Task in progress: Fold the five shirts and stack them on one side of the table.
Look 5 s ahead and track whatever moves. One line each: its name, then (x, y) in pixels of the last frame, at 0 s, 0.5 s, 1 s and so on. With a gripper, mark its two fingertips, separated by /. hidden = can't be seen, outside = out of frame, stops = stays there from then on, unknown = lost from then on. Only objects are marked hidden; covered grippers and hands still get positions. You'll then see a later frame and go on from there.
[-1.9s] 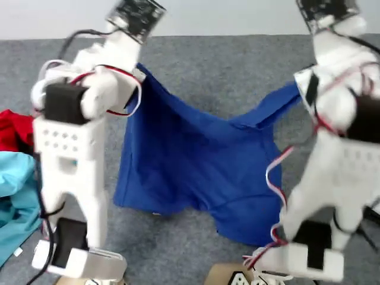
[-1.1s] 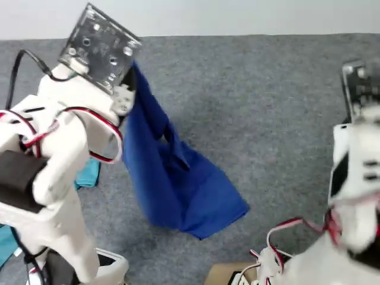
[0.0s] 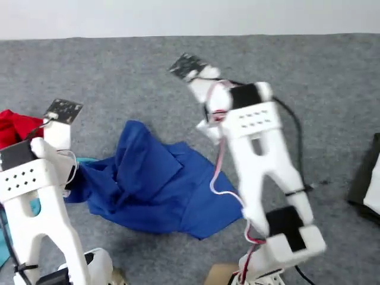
blue T-shirt: (154, 185) (154, 185) (154, 185) (154, 185) (155, 184) (158, 181) (161, 177) (194, 171) (226, 165) (248, 162) (229, 171)
left gripper: (66, 183)/(71, 185) (64, 185)/(69, 187) (64, 185)/(68, 186) (64, 185)/(68, 187) (67, 181)/(71, 183) (76, 160)/(81, 162) (85, 139)/(90, 141) (92, 119)/(99, 122) (99, 99)/(108, 103) (98, 89)/(108, 93) (66, 114)/(78, 120)
right gripper: (210, 138)/(226, 130) (162, 157)/(178, 147) (154, 167)/(168, 157) (152, 169)/(161, 162) (156, 163)/(160, 160) (172, 140)/(177, 137) (188, 116)/(193, 113) (254, 113)/(260, 111) (319, 110)/(327, 109) (373, 111)/(379, 112) (379, 129)/(379, 132)

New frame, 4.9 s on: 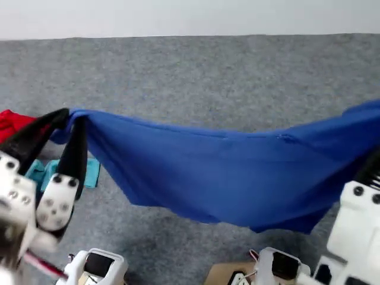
blue T-shirt: (229, 168) (229, 185) (229, 178) (229, 171) (229, 163) (237, 165) (237, 167) (237, 167) (237, 168) (237, 168) (235, 171)
left gripper: (68, 112)/(80, 118) (58, 122)/(72, 128) (88, 112)/(99, 117) (117, 103)/(125, 106) (147, 93)/(152, 95) (151, 92)/(158, 96) (166, 95)/(181, 103) (185, 109)/(199, 117) (184, 116)/(198, 126) (190, 120)/(194, 123) (187, 111)/(191, 113)
right gripper: (379, 128)/(379, 130) (379, 137)/(379, 139) (352, 120)/(354, 121) (324, 104)/(328, 104) (296, 88)/(302, 86) (311, 70)/(317, 69) (312, 70)/(318, 68) (312, 71)/(318, 69) (308, 75)/(313, 74) (305, 78)/(311, 77) (301, 101)/(307, 98)

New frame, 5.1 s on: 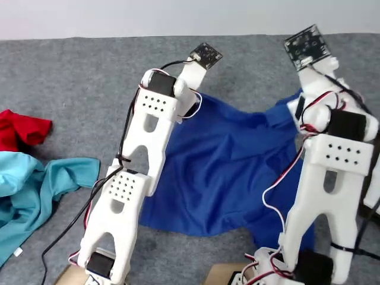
blue T-shirt: (234, 172) (232, 176) (230, 179) (228, 184) (228, 185) (228, 185) (228, 185) (228, 186) (229, 178) (228, 171) (226, 168)
left gripper: (186, 109)/(190, 111) (153, 106)/(157, 109) (128, 114)/(132, 116) (118, 117)/(122, 119) (128, 118)/(136, 121) (156, 123)/(172, 131) (176, 129)/(191, 137) (188, 134)/(194, 137) (187, 103)/(193, 106) (179, 81)/(184, 85) (152, 76)/(158, 80)
right gripper: (300, 105)/(306, 103) (294, 145)/(300, 143) (290, 182)/(296, 179) (289, 211)/(294, 208) (290, 221)/(295, 218) (291, 221)/(296, 219) (291, 221)/(296, 219) (291, 221)/(296, 219) (306, 200)/(312, 198) (322, 176)/(329, 174) (341, 152)/(348, 150)

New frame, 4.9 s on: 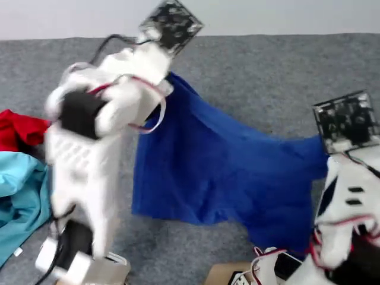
blue T-shirt: (227, 166) (225, 173) (223, 180) (226, 204) (232, 184) (233, 145) (229, 144) (230, 137) (229, 137) (229, 156) (230, 162)
left gripper: (163, 74)/(169, 78) (112, 83)/(118, 90) (61, 91)/(67, 102) (58, 138)/(63, 147) (105, 124)/(111, 130) (126, 80)/(132, 85) (157, 74)/(162, 77) (159, 64)/(164, 66) (153, 69)/(157, 72) (145, 110)/(150, 113) (143, 126)/(148, 129)
right gripper: (337, 154)/(344, 151) (358, 143)/(362, 143) (379, 132)/(379, 135) (379, 173)/(379, 179) (357, 122)/(367, 122) (337, 69)/(344, 67) (312, 66)/(318, 64) (309, 55)/(315, 53) (308, 61)/(314, 59) (301, 102)/(306, 99) (299, 120)/(305, 118)

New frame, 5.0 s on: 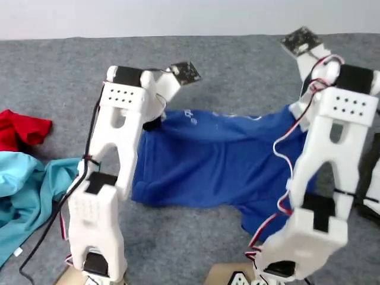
blue T-shirt: (230, 162) (230, 171) (231, 175) (232, 178) (232, 179) (232, 179) (232, 179) (232, 179) stops
left gripper: (143, 126)/(148, 129) (135, 162)/(140, 166) (129, 180)/(134, 184) (126, 187)/(131, 194) (125, 188)/(131, 198) (116, 162)/(128, 169) (120, 149)/(134, 155) (131, 144)/(145, 149) (143, 138)/(157, 144) (142, 129)/(156, 134) (153, 112)/(166, 118)
right gripper: (299, 120)/(305, 118) (292, 166)/(297, 163) (293, 195)/(299, 193) (293, 212)/(299, 208) (290, 221)/(299, 216) (298, 206)/(310, 201) (298, 189)/(312, 185) (294, 169)/(308, 166) (289, 149)/(304, 148) (287, 142)/(302, 142) (288, 123)/(303, 122)

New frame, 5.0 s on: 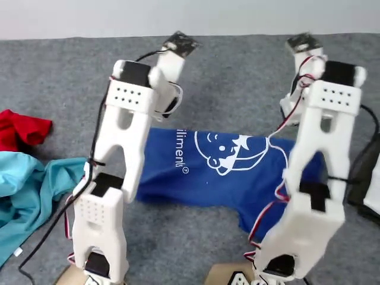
blue T-shirt: (232, 176) (232, 176) (232, 176) (232, 176) (231, 176) (231, 175) (231, 175) (230, 174) (228, 171) stops
left gripper: (153, 112)/(166, 118) (213, 132)/(223, 144) (237, 168)/(245, 182) (262, 204)/(268, 219) (277, 225)/(280, 239) (276, 222)/(279, 232) (276, 219)/(278, 226) (274, 206)/(276, 210) (270, 184)/(273, 188) (272, 182)/(274, 186) (264, 169)/(270, 179)
right gripper: (288, 123)/(303, 122) (327, 145)/(343, 145) (328, 166)/(344, 167) (329, 187)/(344, 188) (329, 199)/(344, 201) (328, 199)/(343, 201) (327, 199)/(342, 201) (326, 199)/(341, 202) (326, 200)/(341, 202) (327, 199)/(341, 201) (326, 195)/(341, 197)

